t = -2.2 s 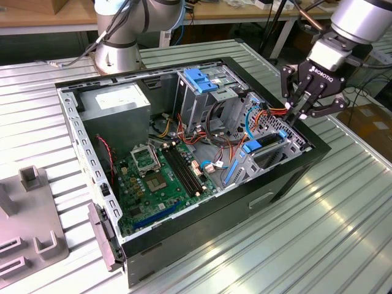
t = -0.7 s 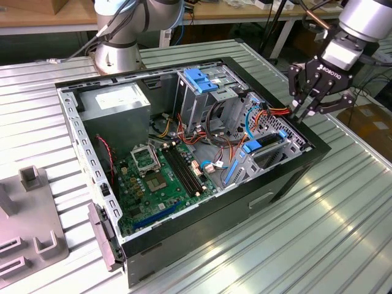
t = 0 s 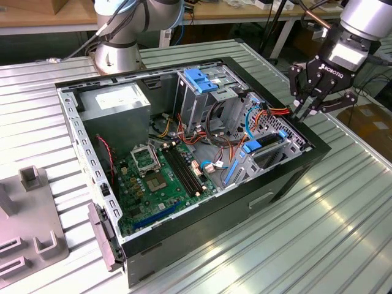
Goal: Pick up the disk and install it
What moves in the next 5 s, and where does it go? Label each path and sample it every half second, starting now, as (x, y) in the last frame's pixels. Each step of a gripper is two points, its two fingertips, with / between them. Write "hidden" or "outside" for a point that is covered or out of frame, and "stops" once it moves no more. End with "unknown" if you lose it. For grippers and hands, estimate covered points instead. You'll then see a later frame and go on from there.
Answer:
gripper: (295, 114)/(301, 117) (296, 113)/(302, 116) (297, 112)/(303, 115) (298, 112)/(304, 115) (297, 111)/(303, 114) (296, 110)/(302, 112) (295, 109)/(301, 112) (293, 108)/(299, 110) (290, 106)/(302, 110) (288, 104)/(300, 108) (287, 105)/(299, 108)

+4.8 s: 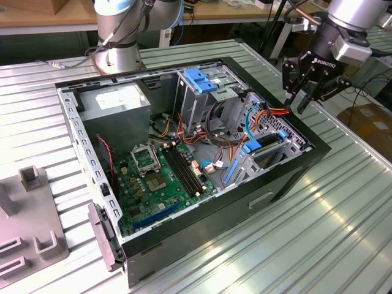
gripper: (287, 104)/(299, 108) (285, 105)/(297, 108) (280, 102)/(292, 104) (280, 102)/(292, 104) (280, 102)/(292, 104) (281, 103)/(293, 105) (282, 102)/(294, 104) (284, 104)/(296, 106) (285, 106)/(297, 108) (285, 107)/(297, 108) (288, 108)/(293, 109)

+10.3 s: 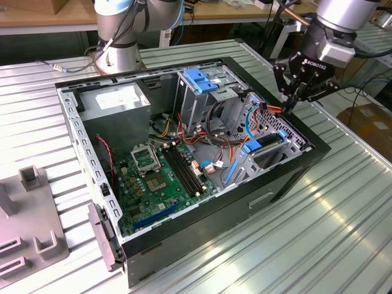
black power connector with coloured wires: (284, 111) (283, 111) (282, 112) (281, 112) (280, 113) (279, 113) (278, 113) (277, 114) (276, 114) (274, 117) (272, 119)
gripper: (285, 108)/(288, 109) (283, 108)/(286, 109) (282, 108)/(285, 110) (282, 108)/(285, 110) (282, 108)/(284, 110) (282, 108)/(284, 110) (282, 109)/(284, 110) (281, 109)/(284, 110) (279, 110)/(282, 112) (277, 112)/(279, 114) (276, 115)/(278, 117)

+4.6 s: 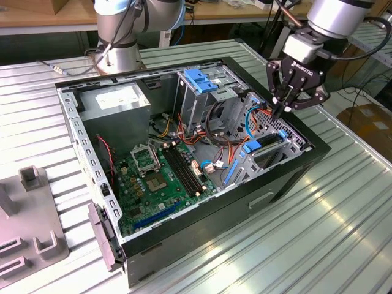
black power connector with coloured wires: (273, 118) (271, 120) (270, 123) (269, 124) (270, 126) (271, 128) (270, 130) (270, 132) stops
gripper: (276, 112)/(279, 114) (275, 115)/(277, 117) (274, 117)/(276, 119) (273, 118)/(275, 120) (272, 119)/(274, 121) (275, 122)/(277, 124) (274, 125)/(276, 127) (274, 127)/(276, 129) (273, 129)/(276, 132) stops

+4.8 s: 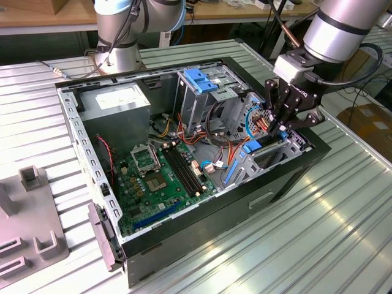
gripper: (274, 130)/(276, 132) (273, 132)/(275, 134) (273, 132)/(276, 134) (274, 128)/(279, 132) (275, 129)/(278, 131) (276, 130)/(276, 130) (276, 130)/(276, 130) (276, 130)/(277, 130) (276, 130)/(277, 130) (279, 126)/(279, 126) (280, 123)/(280, 124)

